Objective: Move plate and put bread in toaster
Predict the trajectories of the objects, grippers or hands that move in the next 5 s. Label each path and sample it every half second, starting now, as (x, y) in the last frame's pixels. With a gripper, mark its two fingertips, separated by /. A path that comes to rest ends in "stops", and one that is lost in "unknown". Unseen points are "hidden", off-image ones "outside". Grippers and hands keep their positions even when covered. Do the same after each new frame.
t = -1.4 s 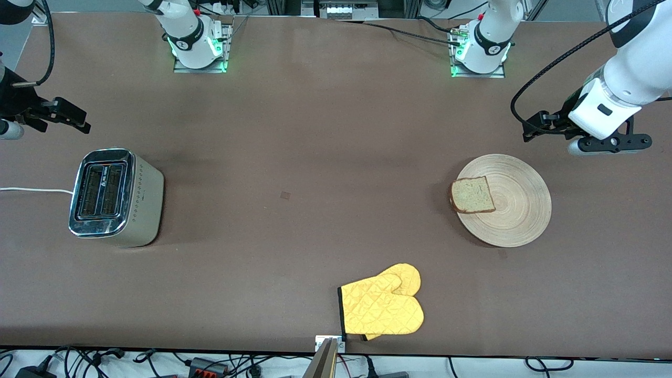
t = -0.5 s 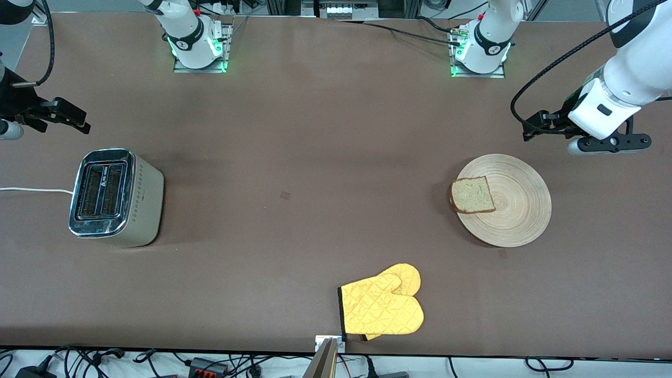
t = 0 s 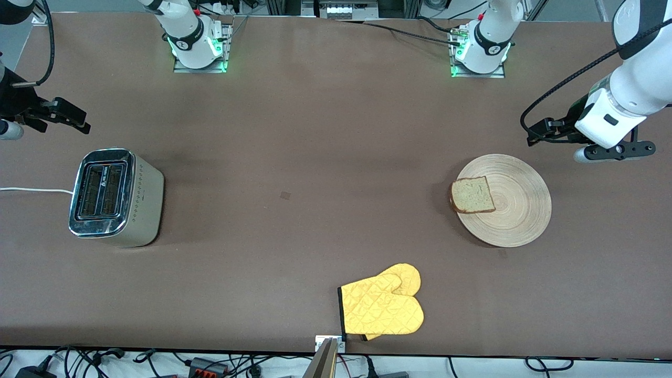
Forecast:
round wooden plate: (503, 201) (503, 201) (503, 201) (503, 201) (503, 201) (503, 201) (503, 201) (493, 202) (476, 205) (459, 207) (422, 203)
slice of bread: (472, 195) (472, 195) (472, 195) (472, 195) (472, 195) (472, 195) (472, 195) (462, 200) (445, 207) (427, 214) (389, 209)
robot's left gripper: (530, 143)/(567, 140) (532, 155)/(566, 151) (538, 182)/(565, 181) (547, 187)/(566, 189) (556, 195)/(569, 197) (548, 201)/(559, 204) (543, 203)/(552, 206) (539, 205)/(544, 206) (537, 207)/(537, 207) (511, 209)/(512, 210) (474, 207)/(474, 208)

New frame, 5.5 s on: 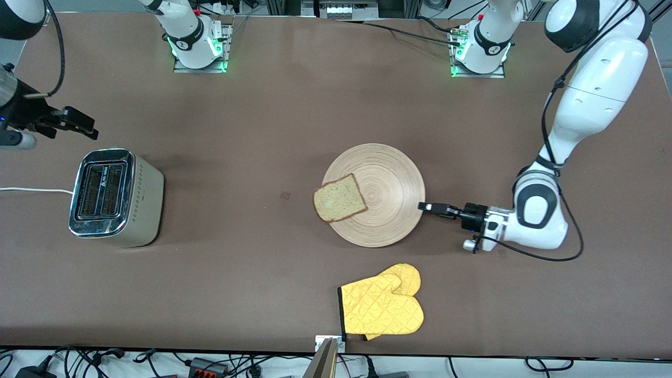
round wooden plate: (374, 195) (333, 191) (325, 188) stops
slice of bread: (340, 198) (299, 193) (291, 187) (290, 187) (290, 187) (290, 187) (290, 187) (272, 186) (254, 185) (214, 179) (146, 169)
robot's left gripper: (417, 205)/(417, 206) (374, 202)/(375, 203) (364, 201)/(365, 202) (361, 202)/(362, 203) (371, 210)/(374, 213) (389, 213)/(391, 216) (414, 210)/(416, 214) (472, 198)/(476, 203) (521, 171)/(532, 178) (535, 153)/(554, 162) (520, 149)/(542, 161)
robot's right gripper: (60, 136)/(97, 137) (116, 160)/(150, 158) (159, 175)/(188, 171) (197, 179)/(226, 175) (230, 186)/(257, 184) (247, 190)/(269, 191) (258, 190)/(278, 191) (269, 193)/(274, 193) (262, 195)/(265, 195) (191, 179)/(193, 179) (124, 164)/(127, 164)

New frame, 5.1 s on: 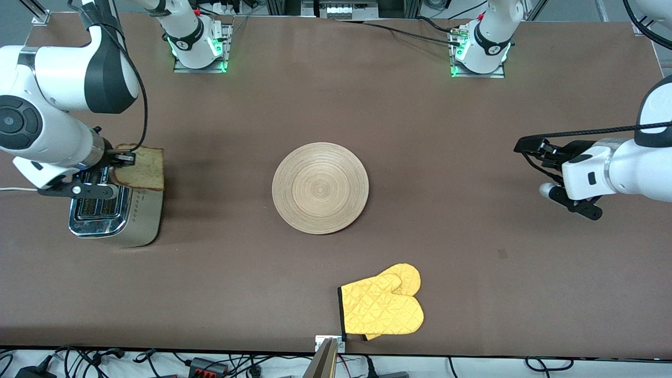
slice of bread: (139, 168) (90, 175) (90, 184) (93, 187) (96, 189) (100, 189) stops
robot's left gripper: (518, 148)/(542, 161) (549, 154)/(585, 166) (540, 156)/(578, 161) (537, 147)/(574, 149) (534, 146)/(571, 145) (535, 146)/(571, 145) (534, 146)/(571, 145) (533, 146)/(569, 145) (533, 146)/(569, 145) (532, 146)/(569, 145) (524, 145)/(560, 145)
robot's right gripper: (118, 163)/(121, 163) (65, 166)/(69, 167) (65, 175)/(69, 175) (68, 178)/(72, 179) (74, 181)/(78, 181) (70, 180)/(90, 182) (58, 171)/(101, 178) (72, 164)/(111, 171) (44, 173)/(85, 176) (34, 174)/(73, 176) (41, 157)/(80, 159)

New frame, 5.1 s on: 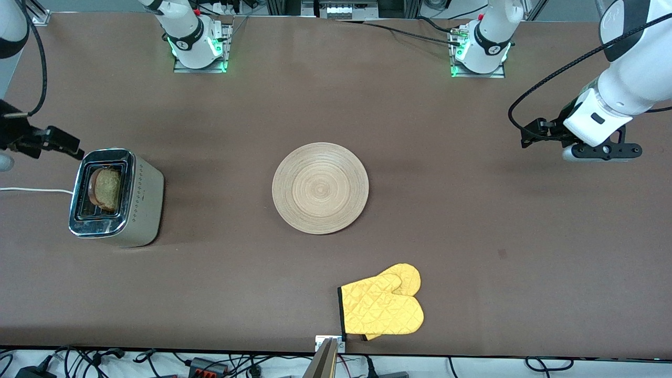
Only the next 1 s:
robot's right gripper: (43, 153)/(81, 155) (45, 131)/(84, 133) (46, 131)/(85, 132)

